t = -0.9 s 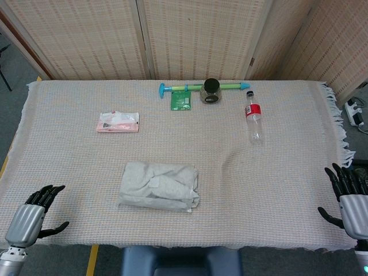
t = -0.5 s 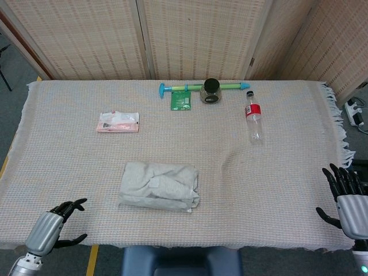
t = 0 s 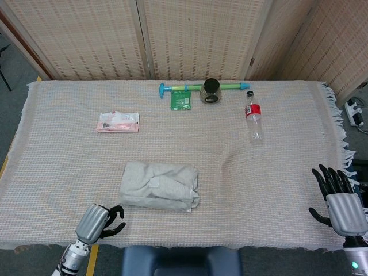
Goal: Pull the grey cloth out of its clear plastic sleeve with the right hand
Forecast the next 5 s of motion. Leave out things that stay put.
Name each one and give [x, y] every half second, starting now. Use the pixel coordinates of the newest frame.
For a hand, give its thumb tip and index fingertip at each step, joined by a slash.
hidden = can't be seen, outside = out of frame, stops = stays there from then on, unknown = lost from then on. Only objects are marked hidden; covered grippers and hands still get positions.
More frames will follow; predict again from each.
left robot hand: [125, 224]/[122, 218] [129, 205]/[129, 195] [124, 205]/[126, 195] [120, 204]/[120, 196] [120, 202]/[119, 198] [121, 204]/[121, 202] [120, 204]/[120, 202] [118, 203]/[118, 201] [117, 202]/[117, 200] [115, 201]/[115, 199] [111, 198]/[111, 196]
right robot hand: [309, 209]/[312, 170] [309, 208]/[311, 169] [307, 210]/[308, 171] [305, 212]/[306, 172] [293, 211]/[291, 173] [248, 204]/[245, 185] [222, 206]/[221, 194] [209, 204]/[209, 194] [198, 203]/[199, 193] [191, 200]/[192, 192] [194, 195]/[194, 190]

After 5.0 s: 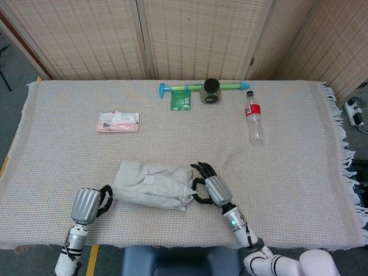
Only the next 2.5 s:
grey cloth: [154, 185] [163, 185] [187, 184] [221, 174] stops
clear plastic sleeve: [151, 185] [143, 182] [116, 178] [94, 174] [105, 179] [105, 179]
left robot hand: [111, 198]/[111, 196] [102, 191]/[102, 189] [76, 186]/[75, 183] [49, 182]/[48, 180] [82, 200]/[69, 194] [68, 224]/[60, 188]
right robot hand: [194, 195]/[194, 190] [213, 185]/[213, 180] [248, 167]/[248, 162] [291, 159]/[293, 155] [292, 178]/[302, 138] [320, 209]/[330, 167]

